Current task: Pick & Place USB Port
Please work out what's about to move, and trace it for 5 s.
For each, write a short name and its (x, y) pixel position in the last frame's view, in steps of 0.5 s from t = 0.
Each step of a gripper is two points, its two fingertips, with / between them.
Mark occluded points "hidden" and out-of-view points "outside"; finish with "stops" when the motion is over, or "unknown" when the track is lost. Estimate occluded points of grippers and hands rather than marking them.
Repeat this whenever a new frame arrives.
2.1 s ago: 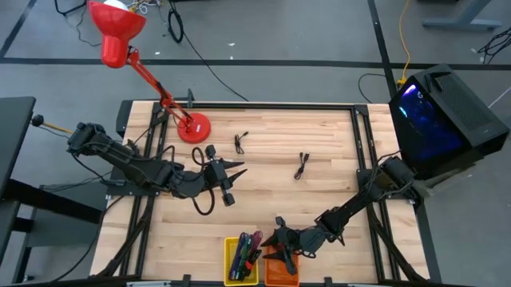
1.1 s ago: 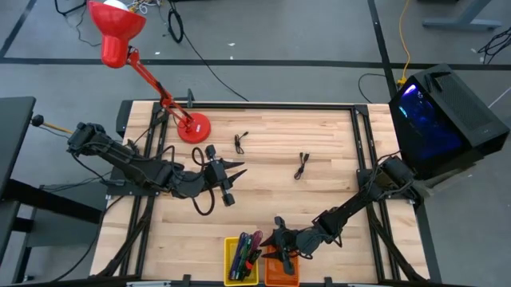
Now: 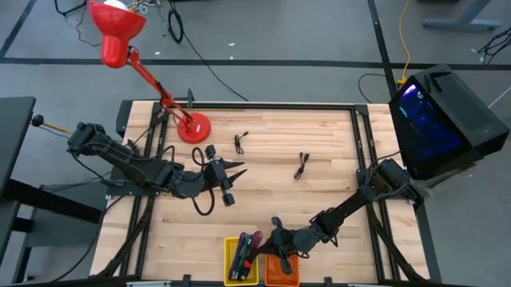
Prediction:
black cable with red strap: (250, 262) (253, 260) (261, 257) (271, 257) (281, 257) (285, 257) stops
black USB cable: (301, 166) (301, 166) (301, 166) (301, 166) (301, 166) (301, 166) (301, 166) (301, 167) (301, 167) (299, 176) (295, 197)
robot's right gripper: (259, 253)/(258, 251) (259, 255)/(259, 255) (274, 239)/(274, 239) (290, 239)/(290, 239) (293, 244)/(293, 240) (294, 212)/(295, 207) (299, 183)/(300, 176) (301, 178)/(301, 168) (299, 177)/(300, 167) (300, 176)/(300, 175) (289, 179)/(289, 178)

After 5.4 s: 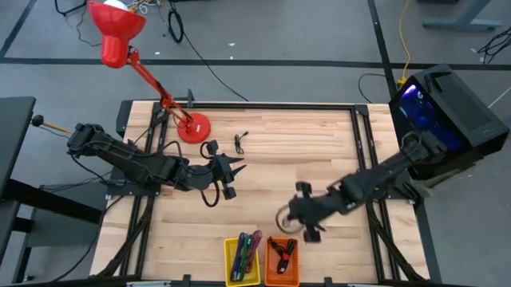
black USB cable: (291, 216) (285, 264) (283, 265) stops
robot's left gripper: (244, 159)/(246, 165) (244, 158)/(247, 163) (245, 159)/(247, 164) (245, 159)/(247, 164) (245, 159)/(247, 164) (243, 157)/(245, 163) (227, 135)/(231, 138) (226, 132)/(230, 134) (233, 140)/(236, 142) (241, 141)/(244, 142) (240, 141)/(244, 143)
robot's right gripper: (288, 216)/(288, 216) (287, 259)/(287, 259) (286, 266)/(286, 266) (289, 265)/(288, 263) (287, 266)/(285, 260) (278, 232)/(277, 225) (277, 176)/(278, 170) (278, 146)/(279, 140) (269, 123)/(271, 117) (267, 124)/(269, 118) (267, 127)/(269, 121)

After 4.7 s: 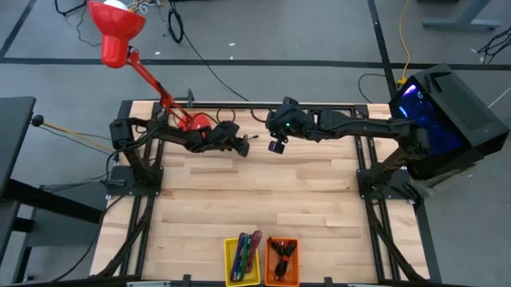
black USB cable: (244, 143) (244, 143) (252, 143) (245, 152) (239, 161) (234, 181) (232, 220) (253, 246) (281, 261) (284, 258) (286, 261)
robot's left gripper: (244, 141)/(247, 142) (240, 141)/(244, 143) (244, 147)/(246, 149) (245, 146)/(245, 146) (235, 148)/(235, 148) (227, 182)/(227, 182) (227, 218)/(227, 218) (246, 242)/(246, 242) (273, 262)/(273, 262) (276, 253)/(276, 253) (279, 260)/(279, 260)
robot's right gripper: (267, 126)/(269, 120) (266, 126)/(268, 121) (265, 126)/(267, 120) (277, 122)/(280, 117) (282, 124)/(284, 118) (296, 120)/(299, 114) (306, 124)/(309, 119) (306, 122)/(309, 117) (306, 120)/(310, 115) stops

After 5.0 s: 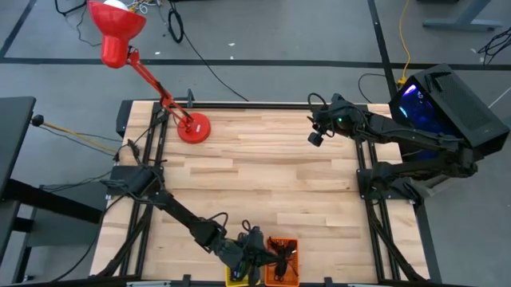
robot's left gripper: (279, 260)/(279, 260) (278, 261)/(278, 263) (278, 260)/(279, 265) (279, 258)/(279, 265) (278, 246)/(278, 254) (252, 189)/(253, 195) (203, 158)/(208, 164) (190, 152)/(194, 157) (192, 160)/(196, 164) (196, 180)/(198, 185) (194, 193)/(195, 198)
robot's right gripper: (308, 117)/(311, 112) (308, 117)/(311, 112) (308, 117)/(311, 112) (308, 117)/(311, 112) (294, 138)/(296, 132) (287, 174)/(286, 168) (305, 177)/(304, 170) (311, 177)/(309, 171) (310, 181)/(309, 175) (310, 181)/(309, 175) (317, 175)/(315, 169)

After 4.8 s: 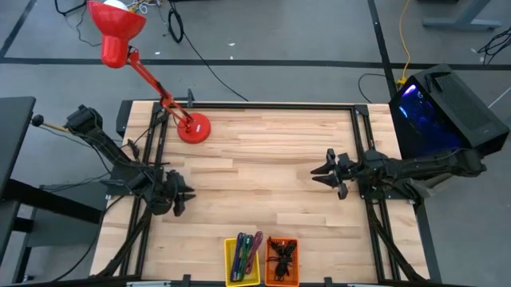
robot's left gripper: (194, 191)/(196, 196) (196, 194)/(196, 199) (199, 184)/(198, 186) (196, 149)/(195, 150) (192, 135)/(191, 135) (188, 131)/(191, 134) (199, 149)/(200, 155) (199, 173)/(197, 179) stops
robot's right gripper: (312, 178)/(310, 173) (333, 168)/(330, 162) (348, 162)/(345, 156) (347, 163)/(344, 157) (345, 164)/(342, 157) (343, 158)/(341, 151) (322, 154)/(323, 149) (319, 168)/(319, 162) stops

